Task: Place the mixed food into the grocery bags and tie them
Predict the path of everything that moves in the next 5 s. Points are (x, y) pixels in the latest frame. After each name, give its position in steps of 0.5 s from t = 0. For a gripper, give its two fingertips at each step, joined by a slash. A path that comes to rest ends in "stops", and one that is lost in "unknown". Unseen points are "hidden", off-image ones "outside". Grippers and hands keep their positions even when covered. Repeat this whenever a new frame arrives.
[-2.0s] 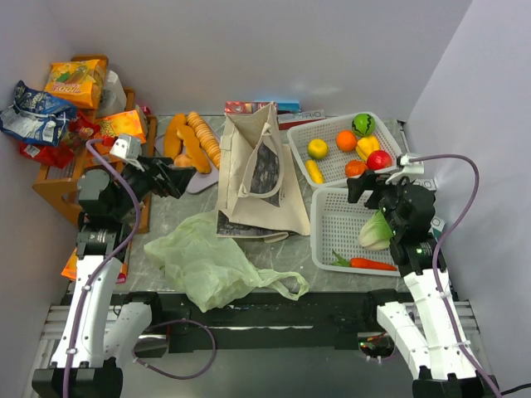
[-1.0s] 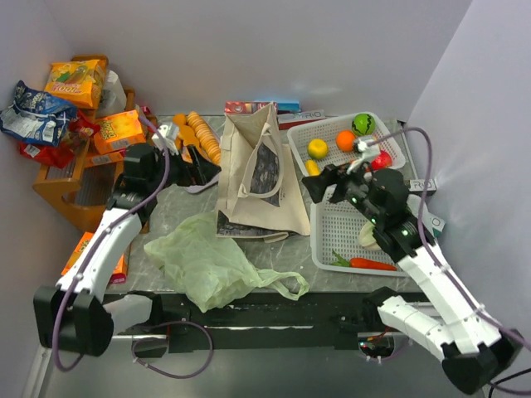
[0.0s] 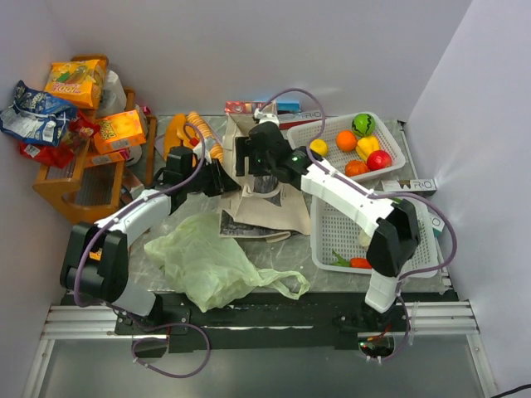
beige canvas tote bag: (261, 178) (251, 160) (260, 159) (266, 164) (265, 165) (262, 164) (262, 164) (264, 164) stops
blue snack bag: (36, 115) (36, 115) (36, 115) (36, 115) (35, 115) (34, 114) (34, 114) (33, 107) (155, 98) (291, 162) (270, 194)
robot's left gripper: (239, 189)/(241, 188) (220, 180)/(220, 180) (203, 163)/(203, 163) (190, 160)/(219, 163) (46, 105)/(85, 87) (44, 126)/(80, 110) (35, 134)/(71, 118) (52, 123)/(59, 120) (177, 105)/(185, 106) (279, 169)/(285, 172) (202, 150)/(233, 154)
robot's right gripper: (237, 168)/(262, 166) (279, 167)/(279, 167) (332, 164)/(332, 164) (326, 175)/(326, 175) (318, 176)/(318, 176) (310, 175)/(310, 175) stops

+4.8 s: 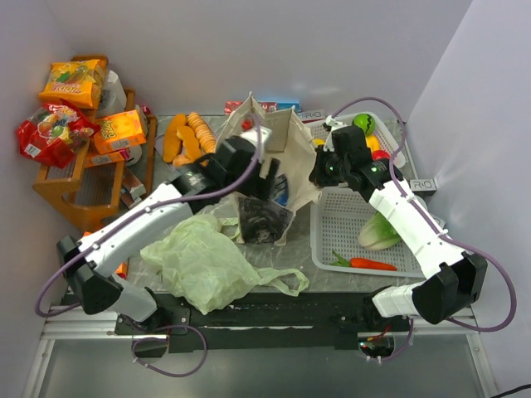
red snack bag: (54, 133) (54, 133) (54, 133) (54, 133) (55, 134) (73, 138) (144, 130) (244, 158) (268, 184) (267, 192) (267, 192)
robot's left gripper: (243, 174)/(272, 186) (89, 123)/(126, 110) (66, 141)/(100, 136) (47, 132)/(82, 127) (67, 131)/(69, 131) (78, 134)/(78, 134) (145, 130)/(145, 130) (262, 152)/(263, 152) (160, 89)/(195, 90) (83, 92)/(118, 88) (59, 87)/(93, 82)

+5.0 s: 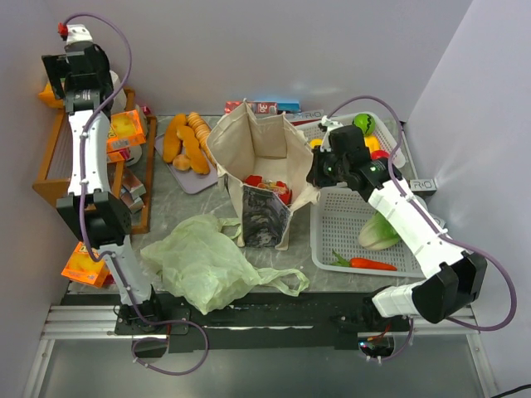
beige canvas tote bag: (262, 170) (262, 170) (261, 170) (262, 170) (265, 170) (263, 170) (262, 159) (265, 127) (267, 135) stops
yellow-orange snack bag: (75, 84) (75, 82) (168, 84) (235, 143) (264, 179) (270, 184) (270, 173) (268, 145) stops
robot's left gripper: (58, 86)/(93, 81) (79, 85)/(81, 85) (149, 87)/(150, 87) (225, 147)/(225, 147) (241, 159)/(261, 168) (187, 137)/(218, 138) (229, 154)/(229, 154) (238, 133)/(238, 133) (247, 142)/(247, 142) (230, 134)/(255, 133) (188, 163)/(214, 161)
robot's right gripper: (307, 178)/(307, 178) (306, 177)/(306, 177) (305, 176)/(305, 176) (304, 177)/(304, 177) (301, 177)/(301, 177) (303, 178)/(303, 178) (298, 157)/(298, 157) (300, 122)/(300, 122) (295, 122)/(295, 122) (281, 111)/(305, 107) (301, 150)/(325, 137)

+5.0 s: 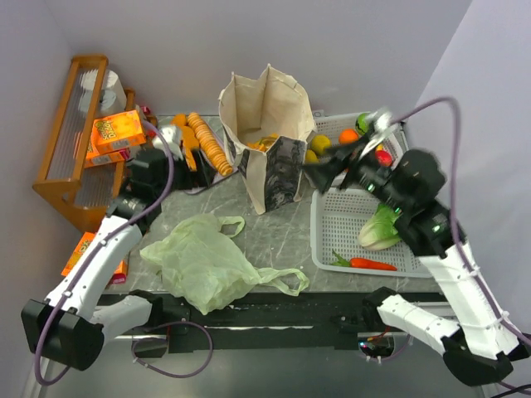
light green plastic bag: (209, 264) (209, 265) (210, 269) (222, 256) (259, 237) (254, 242) (255, 243) (255, 235) (255, 226) (256, 221) (259, 222)
robot's left gripper: (190, 172)/(216, 171) (222, 227)/(245, 232) (225, 243)/(248, 251) (217, 192)/(217, 192) (198, 175)/(205, 174) (220, 196)/(239, 194) (233, 198)/(251, 196) (244, 197)/(244, 197) (185, 162)/(185, 162) (203, 190)/(203, 190) (213, 196)/(213, 196)
robot's right gripper: (297, 161)/(320, 147) (276, 276)/(290, 259) (281, 284)/(294, 270) (295, 234)/(295, 234) (329, 193)/(329, 193) (327, 203)/(327, 203) (328, 203)/(328, 203) (330, 203)/(330, 203) (336, 196)/(336, 196) (320, 208)/(339, 203) (326, 184)/(357, 181)

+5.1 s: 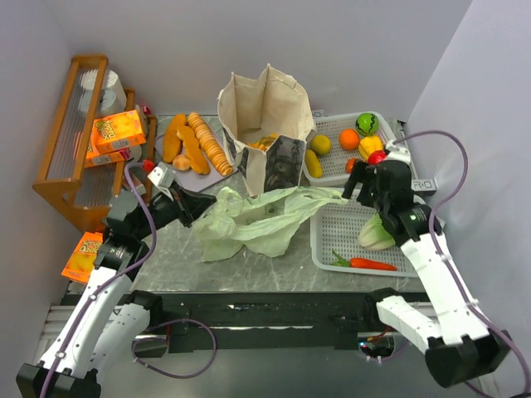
light green plastic bag: (261, 222) (261, 222) (261, 222) (261, 222) (258, 224) (254, 226) (250, 229) (249, 237) (248, 242) (255, 241) (258, 238)
green lettuce: (389, 224) (389, 224) (387, 213) (374, 189) (339, 178) (309, 189) (279, 200) (256, 226) (240, 230) (244, 226) (252, 223)
robot's left gripper: (215, 198)/(215, 198) (216, 200)/(216, 200) (216, 200)/(216, 200) (217, 201)/(217, 201) (216, 201)/(216, 201) (216, 201)/(216, 201) (215, 200)/(215, 200) (209, 194)/(209, 194) (204, 192)/(216, 200) (220, 218)/(234, 241) (243, 224)/(259, 250)
robot's right gripper: (346, 185)/(376, 192) (386, 207)/(411, 225) (392, 221)/(398, 226) (386, 182)/(387, 182) (312, 168)/(313, 167) (297, 177)/(299, 176) (280, 200)/(282, 198) (259, 227)/(260, 225) (248, 236)/(249, 234) (252, 232)/(253, 230) (256, 228)/(257, 226)

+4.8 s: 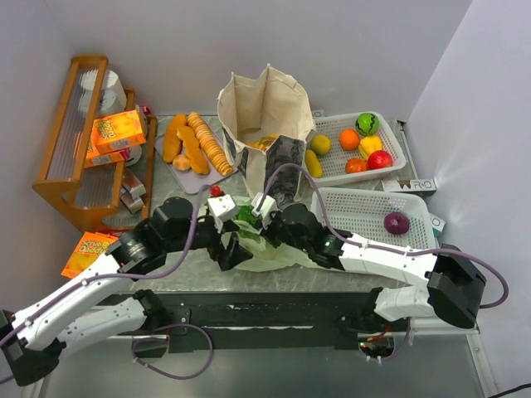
green lettuce: (250, 223) (256, 222) (262, 222) (257, 228) (253, 232) stops
robot's left gripper: (238, 228)/(252, 253) (245, 223)/(261, 250) (245, 224)/(245, 224) (245, 203)/(245, 203) (232, 190)/(232, 190) (216, 182)/(216, 182) (227, 187)/(227, 187) (226, 187)/(226, 187) (232, 192)/(232, 192) stops
robot's right gripper: (255, 228)/(256, 226) (257, 227)/(258, 225) (266, 226)/(267, 224) (259, 238)/(260, 236) (255, 242)/(256, 240) (263, 233)/(267, 229) (252, 232)/(269, 209) (322, 176)/(344, 174) (371, 209)/(397, 218) (381, 215)/(405, 227) (383, 216)/(402, 225)

